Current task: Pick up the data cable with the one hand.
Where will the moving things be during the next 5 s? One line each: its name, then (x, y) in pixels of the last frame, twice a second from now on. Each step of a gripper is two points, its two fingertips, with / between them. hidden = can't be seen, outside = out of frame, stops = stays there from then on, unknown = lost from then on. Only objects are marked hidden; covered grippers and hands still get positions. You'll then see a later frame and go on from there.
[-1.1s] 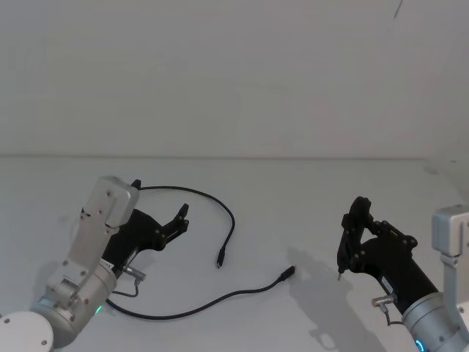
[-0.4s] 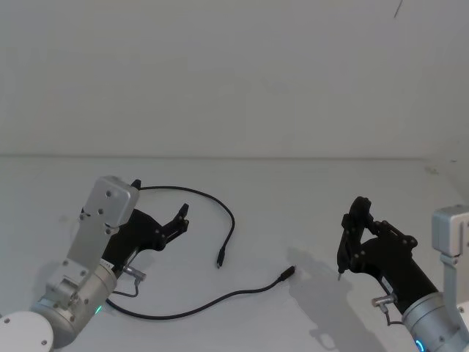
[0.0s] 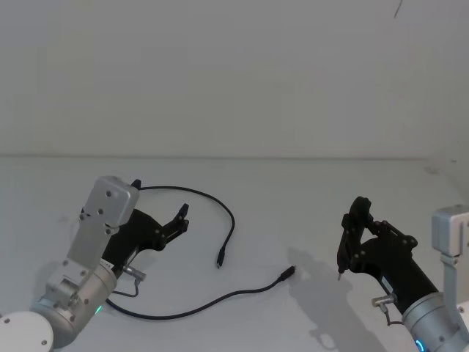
robot's left gripper: (141, 179)/(187, 204) (141, 179)/(187, 204) (141, 179)/(187, 204) (147, 180)/(192, 206) (170, 188)/(210, 219) (194, 213)/(227, 247) (214, 250)/(241, 285) (228, 274)/(252, 308) (233, 283)/(252, 310) (238, 292)/(246, 303) (240, 295)/(242, 297)

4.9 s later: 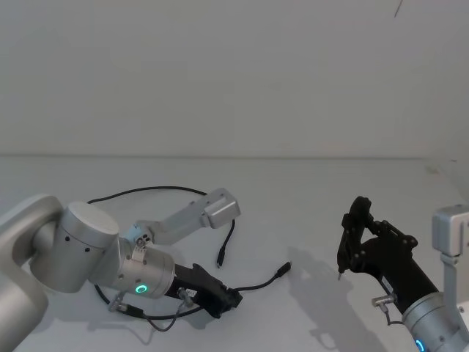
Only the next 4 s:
black voltage tester pen: (351, 235) (350, 220) (346, 205) (339, 199) (328, 208) (323, 209) stops
robot's left gripper: (240, 296)/(241, 298) (241, 290)/(243, 292) (232, 287)/(233, 290) (229, 287)/(230, 290) stops
robot's right gripper: (348, 214)/(362, 210) (350, 189)/(364, 186) (349, 168)/(362, 166) (339, 175)/(351, 174) (328, 184)/(341, 183) (323, 185)/(335, 184) stops

